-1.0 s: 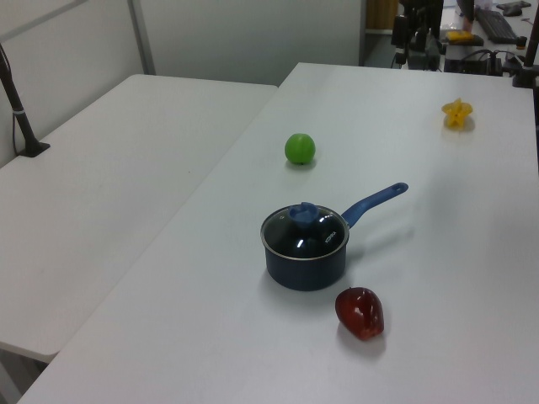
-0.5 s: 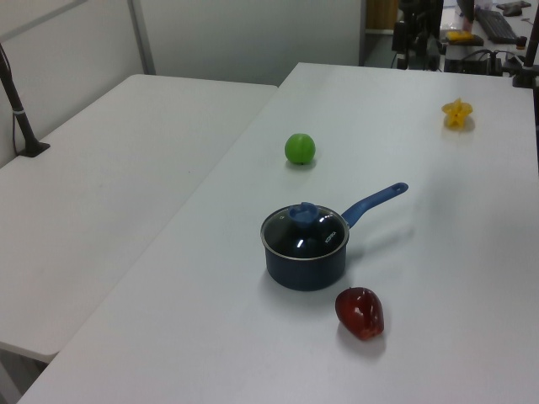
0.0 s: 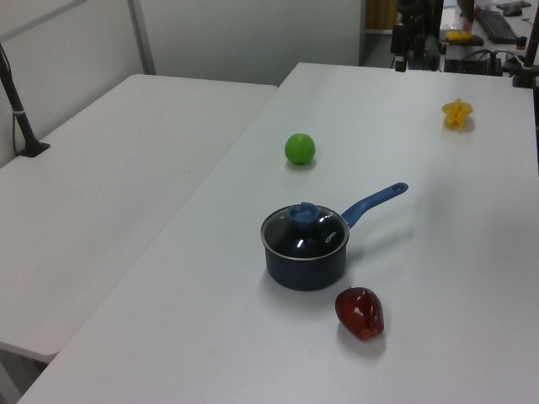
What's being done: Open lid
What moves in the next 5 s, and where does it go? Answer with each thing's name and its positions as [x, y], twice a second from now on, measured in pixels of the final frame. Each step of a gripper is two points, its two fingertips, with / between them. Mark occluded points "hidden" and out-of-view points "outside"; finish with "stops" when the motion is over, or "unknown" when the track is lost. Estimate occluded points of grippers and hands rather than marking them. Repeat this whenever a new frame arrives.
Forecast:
gripper: [417, 59]/[400, 72] [417, 63]/[409, 75] [428, 77]/[432, 91] [407, 98]/[412, 113] [382, 127]/[389, 146] [353, 164]/[360, 186] [328, 175]/[332, 198] [311, 189]/[314, 213] [303, 204]/[307, 227] [295, 205]/[298, 228] [294, 209]/[297, 228]

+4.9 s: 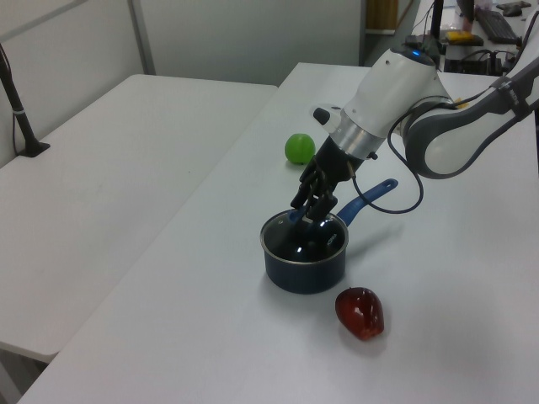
glass lid with blue knob: [304, 235] [304, 236] [304, 236] [302, 231] [300, 223] [301, 194] [313, 171] [333, 162] [344, 170] [346, 175] [346, 177]
gripper: [294, 208]/[297, 228] [294, 210]/[297, 229] [293, 210]/[297, 229] [291, 203]/[294, 222] [291, 199]/[293, 217] [293, 170]/[292, 187] [305, 138]/[300, 152] [328, 141]/[322, 154] [340, 149]/[334, 162] [341, 156]/[335, 169] [344, 153]/[336, 169]

